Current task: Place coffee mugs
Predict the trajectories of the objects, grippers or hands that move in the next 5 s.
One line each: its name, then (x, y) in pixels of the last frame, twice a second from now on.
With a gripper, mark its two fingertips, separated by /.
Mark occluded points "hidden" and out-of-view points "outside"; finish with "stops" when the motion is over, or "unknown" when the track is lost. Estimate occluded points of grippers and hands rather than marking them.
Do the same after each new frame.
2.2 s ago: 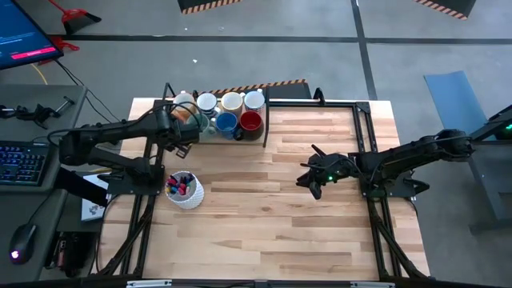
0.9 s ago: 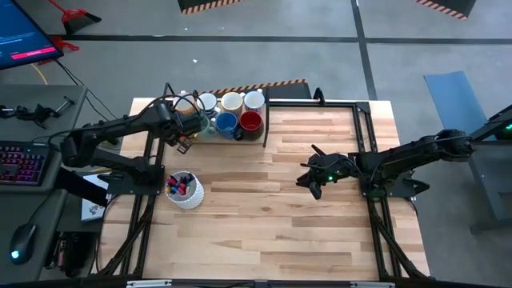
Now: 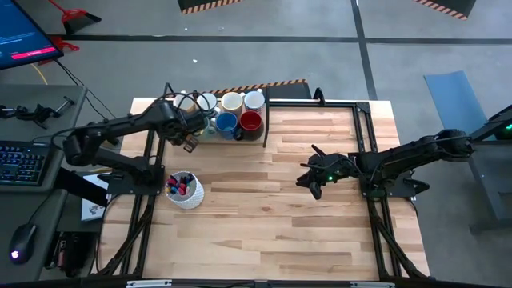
robot's left gripper: (173, 134)/(176, 136) (193, 134)/(195, 136) (226, 180)/(227, 183) (225, 190)/(226, 193) (225, 190)/(226, 193) (226, 189)/(226, 193) (226, 189)/(226, 193) (226, 189)/(226, 193) (226, 189)/(226, 193) (226, 189)/(226, 193) (233, 172)/(234, 176)
robot's right gripper: (296, 184)/(296, 181) (296, 183)/(296, 180) (296, 183)/(297, 180) (296, 183)/(296, 179) (301, 186)/(301, 182) (315, 186)/(314, 182) (323, 181)/(322, 176) stops

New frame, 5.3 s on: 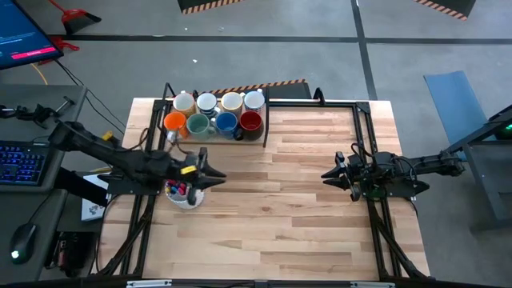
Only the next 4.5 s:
robot's left gripper: (228, 177)/(227, 181) (206, 178)/(204, 182) (199, 175)/(198, 179) (200, 176)/(199, 179) (201, 171)/(200, 175) stops

